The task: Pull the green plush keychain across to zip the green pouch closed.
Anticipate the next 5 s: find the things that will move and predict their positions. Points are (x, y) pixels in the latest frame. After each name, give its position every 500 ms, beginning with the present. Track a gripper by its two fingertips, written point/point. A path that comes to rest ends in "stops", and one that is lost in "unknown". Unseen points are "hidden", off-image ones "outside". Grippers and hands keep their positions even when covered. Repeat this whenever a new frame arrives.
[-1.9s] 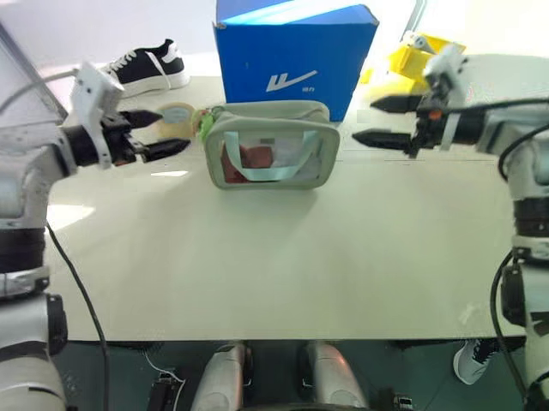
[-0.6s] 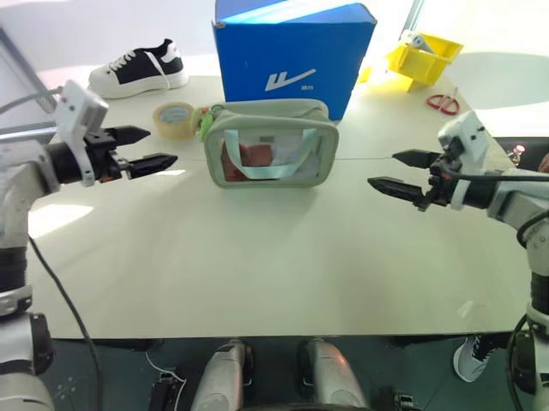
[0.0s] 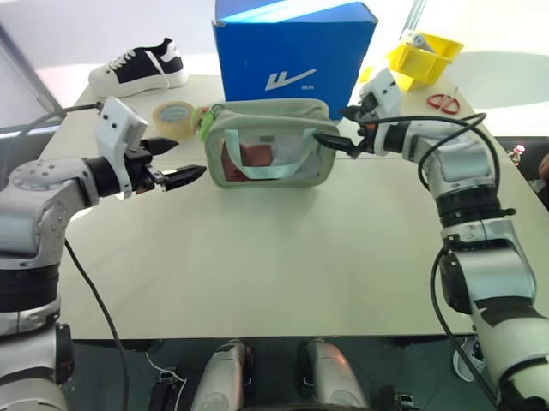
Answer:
green pouch with clear window: (271, 146) (295, 159) (305, 165) (301, 165) (302, 165) (298, 165) (283, 174) (278, 184) stops
green plush keychain: (202, 123) (235, 120) (245, 124) (241, 125) (241, 125) (237, 124) (219, 139) (206, 155) stops
left gripper: (179, 142)/(207, 168) (163, 137)/(193, 159) (190, 138)/(217, 160) (209, 141)/(231, 165) (200, 136)/(222, 163) (191, 131)/(214, 161) (183, 133)/(207, 163) (181, 137)/(205, 166) (182, 140)/(206, 168) (190, 138)/(213, 165) (201, 149)/(210, 160)
right gripper: (339, 111)/(313, 135) (345, 155)/(339, 162) (355, 162)/(353, 165) (353, 163)/(350, 166) (340, 147)/(333, 165) (327, 138)/(317, 156) (310, 156)/(302, 170) (302, 162)/(297, 183) (322, 146)/(315, 183) (341, 178)/(336, 189) (343, 185)/(339, 189)

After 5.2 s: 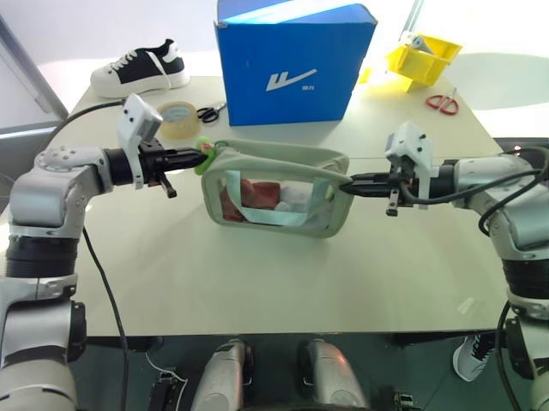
green plush keychain: (204, 154) (228, 133) (235, 137) (235, 135) (230, 136) (232, 139) (232, 138) (272, 131) (315, 128) (331, 157) (347, 186)
left gripper: (206, 154)/(208, 158) (231, 140)/(232, 144) (219, 130)/(238, 162) (206, 150)/(221, 172) (216, 165)/(217, 168) (220, 169)/(222, 172) stops
right gripper: (342, 184)/(339, 187) (337, 183)/(334, 187) (335, 183)/(332, 187) (334, 180)/(331, 185) (323, 153)/(318, 163) (287, 93)/(273, 126) (229, 116)/(214, 151) (267, 122)/(259, 138) (309, 124)/(306, 129) (325, 151)/(322, 156) (342, 178)/(339, 183)

